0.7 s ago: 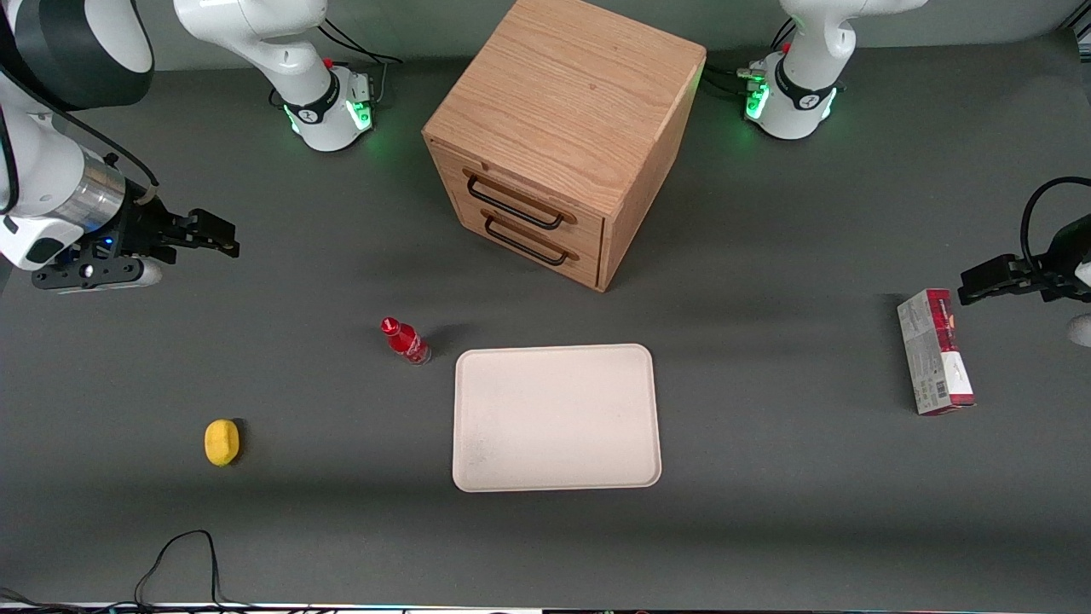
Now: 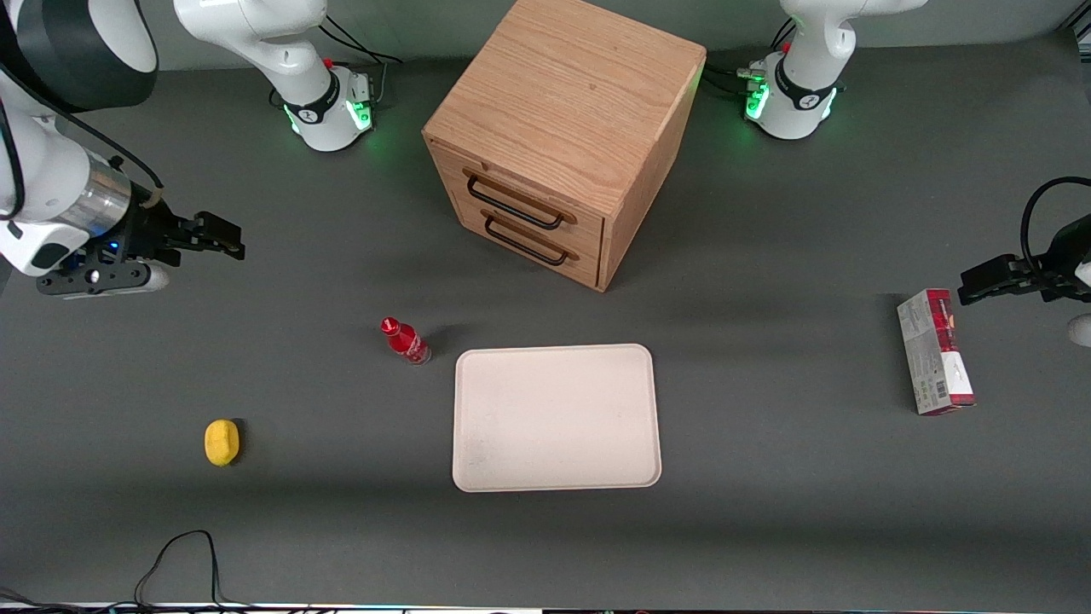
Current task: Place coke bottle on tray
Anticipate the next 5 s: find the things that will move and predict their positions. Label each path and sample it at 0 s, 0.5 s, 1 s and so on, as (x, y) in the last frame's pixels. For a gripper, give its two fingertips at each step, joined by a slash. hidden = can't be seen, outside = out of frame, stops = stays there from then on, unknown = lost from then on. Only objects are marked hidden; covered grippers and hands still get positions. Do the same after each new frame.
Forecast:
red coke bottle: (406, 341) (406, 341) (406, 341) (406, 341) (406, 341) (406, 341) (406, 341) (386, 336) (376, 346) (420, 386) (462, 425)
gripper: (183, 260)/(242, 255) (286, 248)/(347, 248) (300, 237)/(361, 239) (332, 279)/(386, 283) (359, 317)/(408, 321) (364, 324)/(412, 328) (381, 328)/(401, 330) (373, 326)/(390, 328) (305, 317)/(325, 320) (351, 359)/(370, 364) (435, 408)/(451, 415)

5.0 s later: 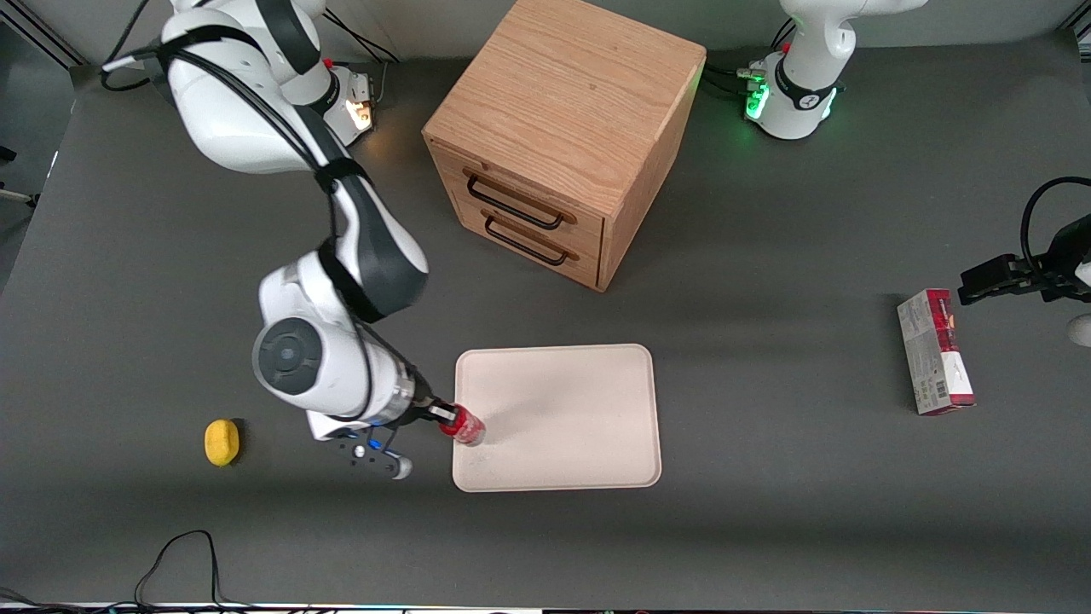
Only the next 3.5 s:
red coke bottle: (462, 425) (466, 435) (471, 445) stops
gripper: (433, 408)/(449, 414) (445, 419)/(461, 425) (444, 424)/(471, 434) (424, 412)/(473, 429) (340, 364)/(396, 370) (241, 286)/(297, 286) (186, 263)/(244, 263) unknown

